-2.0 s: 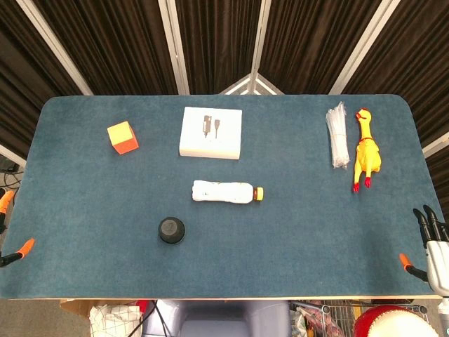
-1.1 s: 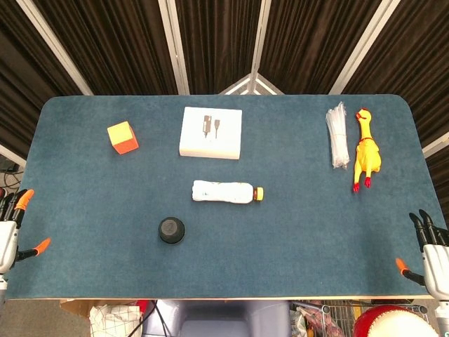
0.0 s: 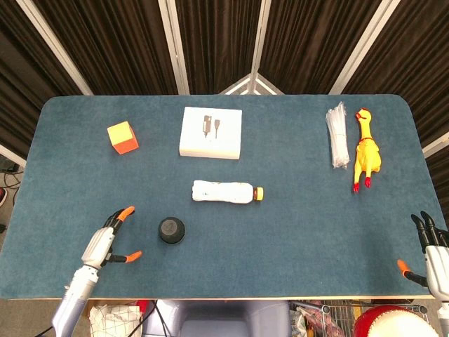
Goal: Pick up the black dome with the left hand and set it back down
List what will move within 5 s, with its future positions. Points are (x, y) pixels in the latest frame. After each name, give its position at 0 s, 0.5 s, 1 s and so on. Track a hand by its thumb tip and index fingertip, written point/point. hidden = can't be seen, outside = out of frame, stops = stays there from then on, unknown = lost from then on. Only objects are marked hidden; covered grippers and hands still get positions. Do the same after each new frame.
black dome cup: (171, 230) (171, 230) (171, 230) (171, 224) (172, 231) (172, 231) (172, 231) (171, 232) (166, 224) (140, 198) (126, 201)
black round base: (172, 231) (172, 231) (172, 231) (172, 228) (173, 232) (173, 232) (173, 232) (172, 233) (168, 224) (142, 200) (130, 203)
left robot hand: (141, 252)/(134, 207) (160, 249)/(150, 204) (170, 250)/(163, 205) (175, 247)/(166, 204) (177, 248)/(169, 204) (175, 246)/(166, 202) (177, 249)/(170, 207) (176, 248)/(169, 206) (173, 239)/(165, 198) (150, 215)/(139, 177) (137, 219)/(129, 184)

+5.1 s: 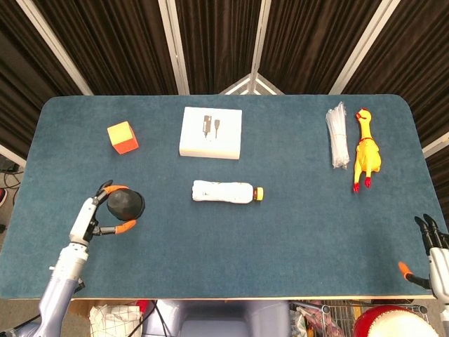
black dome cup: (125, 204) (152, 230) (104, 194) (141, 228) (132, 226) (108, 223) (106, 219) (126, 234) (117, 237) (120, 221) (139, 216)
black round base: (128, 205) (154, 231) (109, 194) (143, 228) (135, 226) (111, 223) (109, 219) (128, 233) (120, 236) (123, 220) (141, 217)
left robot hand: (135, 221)/(128, 187) (156, 249)/(159, 215) (119, 210)/(105, 176) (149, 246)/(146, 211) (142, 244)/(136, 209) (120, 239)/(110, 206) (118, 234)/(106, 201) (136, 250)/(128, 217) (128, 253)/(120, 220) (131, 236)/(121, 204) (148, 232)/(140, 201)

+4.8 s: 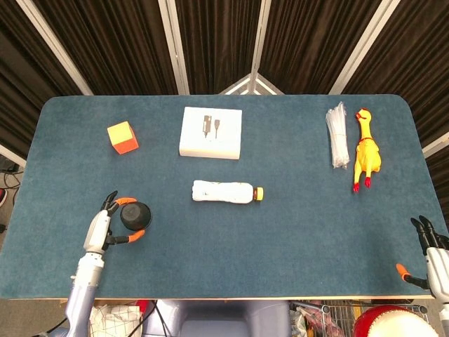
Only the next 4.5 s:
black dome cup: (135, 216) (145, 217) (143, 219) (143, 219) (144, 219) (145, 218) (154, 217) (170, 219) (177, 219) (177, 219)
black round base: (138, 216) (147, 218) stops
left robot hand: (145, 231)/(137, 200) (154, 232)/(146, 202) (152, 234)/(143, 195) (145, 231)/(136, 195) (147, 229)/(138, 195) (149, 227)/(140, 194) (156, 227)/(149, 194) (173, 231)/(167, 196) (175, 237)/(170, 194) (167, 243)/(162, 192)

